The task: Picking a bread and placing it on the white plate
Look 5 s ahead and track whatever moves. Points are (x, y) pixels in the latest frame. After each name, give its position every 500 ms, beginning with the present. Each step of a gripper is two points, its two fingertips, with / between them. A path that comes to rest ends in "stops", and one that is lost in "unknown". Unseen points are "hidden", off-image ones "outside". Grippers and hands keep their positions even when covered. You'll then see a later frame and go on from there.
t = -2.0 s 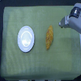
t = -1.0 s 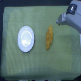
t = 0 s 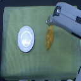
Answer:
golden bread loaf: (49, 37) (49, 37) (49, 37) (49, 37) (49, 37) (49, 38) (49, 38) (49, 38) (49, 37) (48, 34) (47, 29)
robot gripper: (49, 26)/(59, 27) (47, 30)/(57, 31) (46, 32)/(55, 33) (46, 33)/(56, 34) (46, 34)/(55, 35) (46, 34)/(54, 35) (46, 35)/(53, 36) (47, 35)/(51, 36) (47, 34)/(51, 34) (47, 31)/(51, 31) (45, 25)/(49, 26)

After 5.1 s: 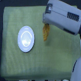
golden bread loaf: (46, 28) (33, 22) (29, 29) (24, 35) (24, 36) (25, 36) (25, 36) (25, 35) stops
robot gripper: (45, 24)/(49, 25) (31, 18)/(35, 19) (27, 25)/(31, 25) (22, 31)/(27, 31) (22, 32)/(27, 32) (22, 32)/(27, 32) (21, 30)/(28, 30) (20, 28)/(29, 29) (23, 27)/(33, 28) (28, 27)/(38, 27) (34, 26)/(44, 27)

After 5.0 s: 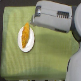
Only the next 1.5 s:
robot gripper: (34, 26)/(44, 27) (42, 29)/(52, 30) (50, 32)/(60, 33) (52, 31)/(62, 32)

